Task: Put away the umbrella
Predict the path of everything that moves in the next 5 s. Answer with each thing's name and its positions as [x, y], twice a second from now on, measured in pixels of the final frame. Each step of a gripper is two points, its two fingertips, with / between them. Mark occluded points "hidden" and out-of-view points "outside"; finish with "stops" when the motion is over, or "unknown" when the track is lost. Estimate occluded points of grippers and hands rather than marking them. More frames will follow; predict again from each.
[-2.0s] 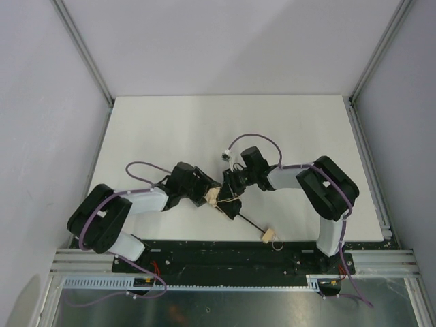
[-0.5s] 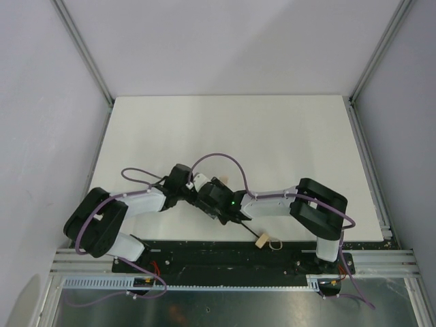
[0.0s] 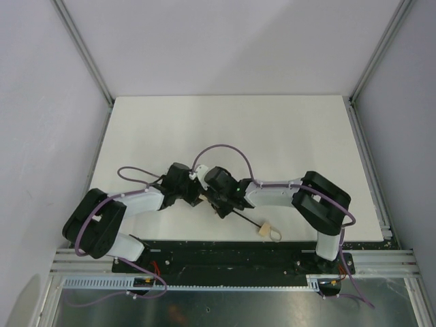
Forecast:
beige and black folding umbrella: [227, 204] [228, 205] [229, 206] [228, 207] [227, 206] [227, 193] [228, 181] [222, 158] [217, 141] [216, 136] [220, 135]
robot's left gripper: [205, 198]/[211, 187] [205, 198]/[216, 183] [210, 198]/[220, 184] [212, 195]/[216, 189] [210, 198]/[214, 192] [209, 199]/[212, 193] [209, 179]/[212, 173] [200, 140]/[200, 136] [194, 123]/[193, 120] [193, 120]/[190, 115] [195, 120]/[191, 115]
robot's right gripper: [212, 198]/[215, 194] [217, 199]/[220, 196] [216, 200]/[219, 198] [215, 202]/[218, 199] [211, 208]/[221, 196] [212, 210]/[222, 197] [210, 192]/[227, 181] [253, 150]/[267, 149] [216, 167]/[224, 161] [196, 159]/[196, 159] [199, 145]/[199, 145]

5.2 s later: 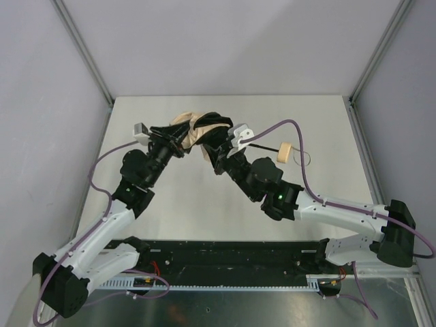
beige and black folding umbrella: [221, 135] [223, 136] [232, 136] [236, 132] [234, 127] [230, 125] [224, 114] [216, 99] [213, 92] stops
robot's left gripper: [198, 126]/[195, 120] [206, 129]/[202, 122] [209, 126]/[205, 118] [220, 130]/[216, 122] [216, 131]/[212, 124] [205, 112]/[202, 106] [204, 106]/[201, 102] [196, 94]/[194, 90] [184, 71]/[180, 67] [185, 72]/[180, 70] [187, 76]/[182, 75]
robot's right gripper: [205, 142]/[206, 141] [215, 151]/[216, 150] [212, 160]/[212, 160] [212, 144]/[212, 144] [209, 167]/[222, 158] [221, 202]/[239, 191] [229, 201]/[246, 188] [233, 189]/[247, 171] [276, 147]/[285, 162] [216, 157]/[214, 179] [216, 145]/[211, 166]

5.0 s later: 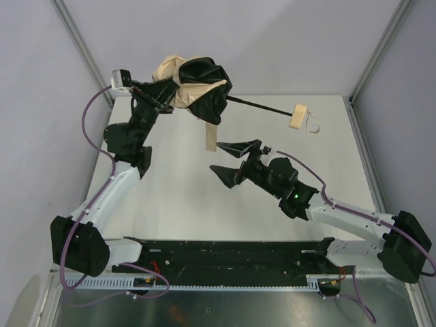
beige and black folding umbrella: [213, 93] [214, 96] [218, 108] [229, 145] [236, 190] [228, 216] [218, 228] [216, 222] [216, 217] [218, 214] [220, 213]
robot's left gripper: [187, 76]/[182, 75] [191, 80]/[185, 78] [193, 85]/[186, 83] [216, 136]/[211, 131] [218, 178]/[219, 171] [208, 209]/[212, 202] [200, 216]/[205, 210] [197, 211]/[203, 203] [187, 205]/[200, 186] [181, 184]/[198, 184] [192, 187]/[200, 210]
robot's right gripper: [217, 144]/[211, 165] [217, 133]/[209, 153] [212, 140]/[210, 147] [231, 120]/[231, 120] [217, 151]/[217, 151] [208, 205]/[208, 205] [198, 219]/[198, 219] [197, 213]/[197, 213] [204, 211]/[204, 211] [207, 207]/[207, 207] [209, 207]/[209, 207]

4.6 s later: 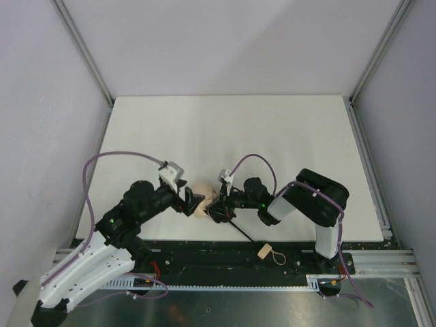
beige and black folding umbrella: [218, 214] [221, 213] [222, 213] [227, 213] [232, 213] [235, 215] [235, 217] [225, 217] [222, 217] stops
robot's left gripper: [187, 182]/[204, 194] [195, 188]/[201, 211] [211, 192]/[210, 215] [216, 188]/[211, 209] [218, 199]/[217, 201] [217, 211]/[217, 211] [215, 214]/[215, 214] [214, 194]/[214, 219] [194, 185]/[211, 186] [196, 211]/[203, 190] [191, 221]/[198, 199]
robot's right gripper: [207, 207]/[207, 207] [210, 206]/[210, 206] [210, 207]/[210, 207] [212, 206]/[212, 206] [217, 203]/[217, 203] [219, 211]/[219, 211] [218, 214]/[218, 214] [213, 211]/[213, 211] stops

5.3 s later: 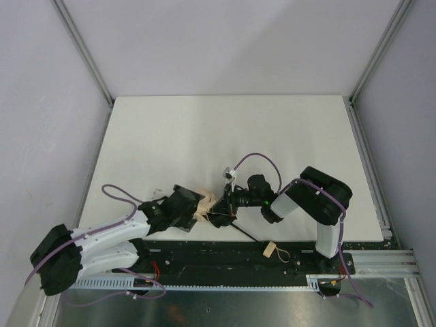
beige and black folding umbrella: [221, 216] [221, 216] [221, 215] [223, 213] [226, 212] [226, 210] [225, 208] [220, 206] [219, 206] [218, 210] [217, 213]
robot's left gripper: [196, 218]/[203, 197] [206, 213]/[213, 194] [207, 204]/[208, 203] [209, 205]/[210, 204] [210, 204]/[210, 203] [209, 200]/[209, 198] [208, 202]/[208, 200] [203, 201]/[204, 199] [195, 214]/[201, 192] [203, 211]/[210, 191] [206, 206]/[209, 199]
robot's right gripper: [211, 210]/[211, 210] [211, 210]/[211, 210] [209, 208]/[209, 208] [208, 214]/[212, 208] [210, 217]/[219, 204] [211, 207]/[220, 195] [215, 206]/[225, 192] [212, 205]/[216, 199] [211, 204]/[215, 200] [210, 210]/[213, 206] [208, 210]/[212, 208]

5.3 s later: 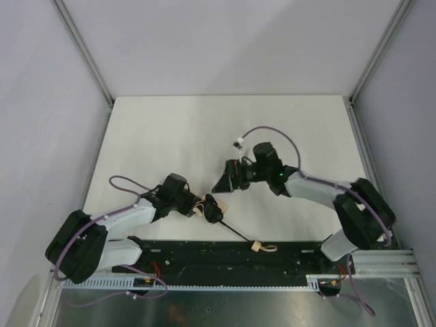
beige and black folding umbrella: [217, 215] [214, 190] [217, 163] [219, 147] [219, 147] [219, 147] [223, 151] [224, 158] [222, 189] [220, 205] [222, 187]
robot's left gripper: [200, 207]/[203, 200] [201, 180]/[204, 172] [208, 145]/[208, 137] [210, 139]/[209, 130] [210, 138]/[209, 130] [210, 138]/[209, 130] [214, 140]/[212, 132] [219, 144]/[218, 136] [207, 186]/[210, 178] [208, 198]/[212, 192] [218, 173]/[220, 165]
robot's right gripper: [213, 191]/[224, 188] [250, 163]/[262, 171] [235, 176]/[238, 191] [223, 175]/[222, 187] [220, 180]/[219, 192] [219, 179]/[218, 188] [219, 180]/[219, 183] [220, 177]/[220, 177] [246, 163]/[246, 163] [235, 174]/[235, 174] [225, 174]/[225, 174]

